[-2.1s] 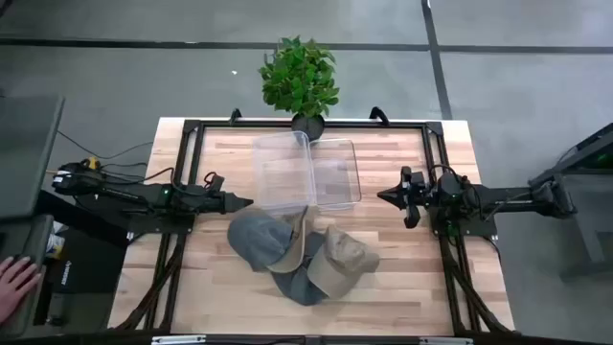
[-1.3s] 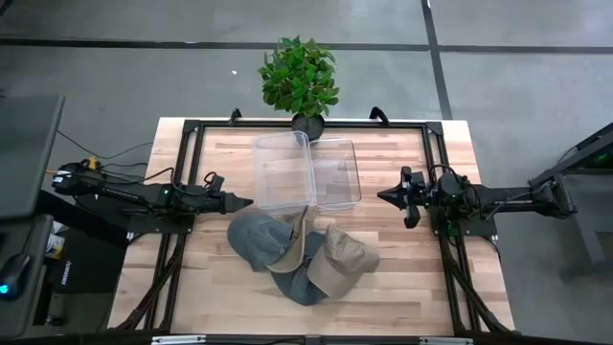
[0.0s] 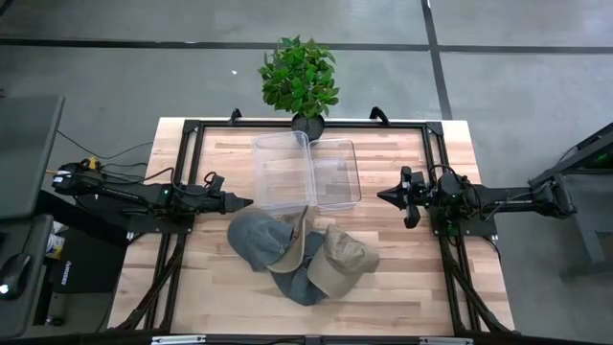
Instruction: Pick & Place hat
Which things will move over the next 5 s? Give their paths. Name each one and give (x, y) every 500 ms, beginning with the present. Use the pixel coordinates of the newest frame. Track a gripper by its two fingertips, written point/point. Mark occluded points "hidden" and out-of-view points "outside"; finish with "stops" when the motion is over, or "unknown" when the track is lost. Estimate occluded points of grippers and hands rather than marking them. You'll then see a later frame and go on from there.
robot's left gripper: (250, 202)/(253, 202) (250, 202)/(253, 202) (250, 202)/(253, 202) (250, 202)/(253, 202) (249, 202)/(253, 202) (248, 211)/(252, 211) (239, 204)/(244, 207) (229, 221)/(233, 225) (228, 224)/(232, 227) (234, 219)/(238, 218) (231, 208)/(239, 205)

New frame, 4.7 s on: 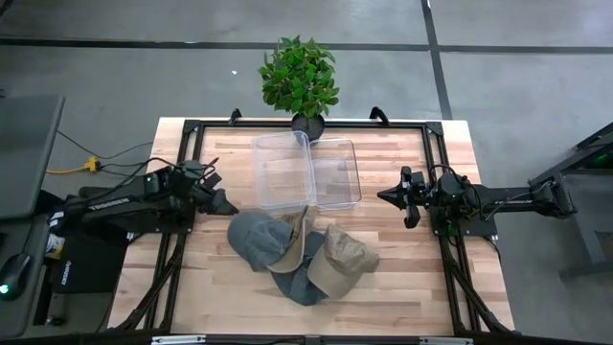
robot's left gripper: (232, 213)/(238, 212) (229, 209)/(239, 206) (231, 216)/(240, 215) (231, 221)/(241, 220) (235, 223)/(244, 223) (236, 225)/(243, 225) (239, 227)/(239, 227) (234, 230)/(234, 230) (230, 227)/(230, 227) stops

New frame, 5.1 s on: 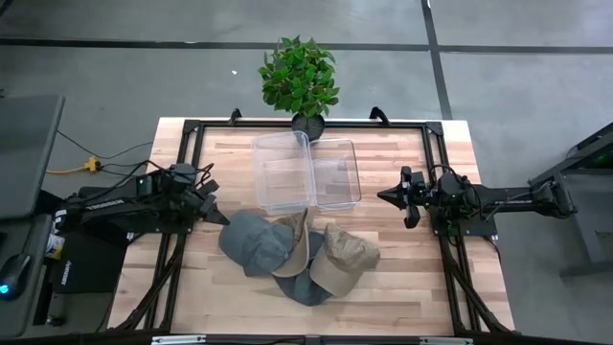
robot's right gripper: (377, 195)/(377, 195) (377, 195)/(377, 195) (379, 179)/(379, 179) (383, 174)/(383, 174) (351, 178)/(351, 178) (331, 193)/(331, 193) stops

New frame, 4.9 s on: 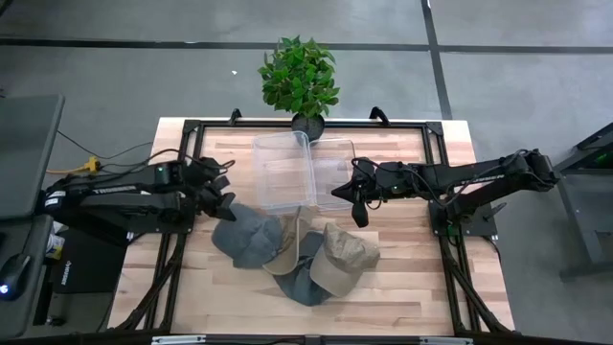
light blue baseball cap: (247, 236) (245, 234) (242, 231) (237, 221) (244, 196) (256, 178) (266, 168) (274, 164) (280, 166) (280, 169) (279, 171)
robot's left gripper: (235, 220)/(235, 220) (231, 214)/(231, 214) (226, 212)/(226, 212) (219, 198)/(219, 198) (219, 178)/(219, 178) (227, 163)/(227, 163) (238, 152)/(238, 152) (246, 152)/(246, 152) (255, 152)/(255, 152) stops
robot's right gripper: (331, 193)/(331, 193) (331, 195)/(331, 195) (331, 195)/(331, 195) (331, 196)/(331, 196) (328, 192)/(328, 192) (323, 185)/(325, 180) (312, 187)/(314, 180) (304, 181)/(304, 174) (305, 180)/(304, 172) (305, 181)/(304, 179) (304, 181)/(304, 180)

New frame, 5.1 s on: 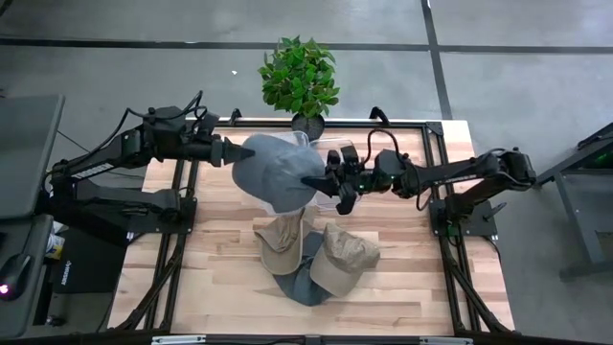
light blue baseball cap: (279, 172) (289, 178) (324, 176) (341, 172) (353, 168) (342, 164) (335, 163) (336, 166) (337, 170) stops
robot's left gripper: (255, 152)/(256, 153) (232, 134)/(234, 135) (228, 138)/(231, 138) (229, 142)/(231, 142) (227, 147)/(230, 147) stops
robot's right gripper: (302, 180)/(302, 179) (302, 175)/(303, 174) (325, 172)/(325, 170) (339, 162)/(339, 161) (340, 162)/(340, 160) (338, 163)/(338, 162) (340, 152)/(340, 151) (338, 161)/(338, 159) (334, 163)/(334, 161) (336, 160)/(336, 159) (336, 157)/(337, 156)

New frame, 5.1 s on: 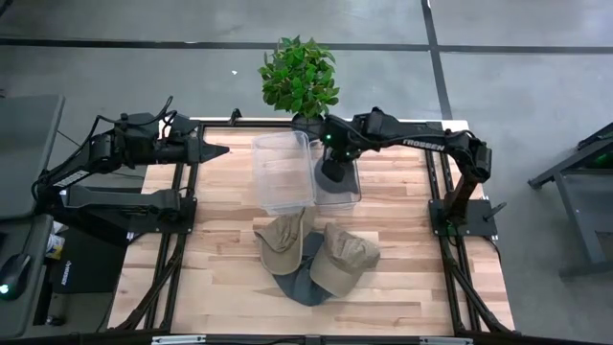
robot's left gripper: (226, 149)/(230, 149) (226, 149)/(230, 149) (226, 149)/(230, 149) (226, 149)/(230, 149) (226, 150)/(230, 149) (226, 150)/(230, 149) (226, 150)/(230, 149) (226, 150)/(230, 149) (224, 153)/(229, 152) (223, 166)/(229, 163) (226, 193)/(235, 188)
robot's right gripper: (336, 158)/(336, 157) (337, 162)/(337, 162) (332, 155)/(332, 154) (332, 157)/(333, 157) (333, 158)/(334, 156) (339, 160)/(342, 156) (344, 158)/(349, 152) (353, 146)/(359, 140) (356, 154)/(361, 147) (370, 165)/(375, 159) (377, 175)/(382, 169)

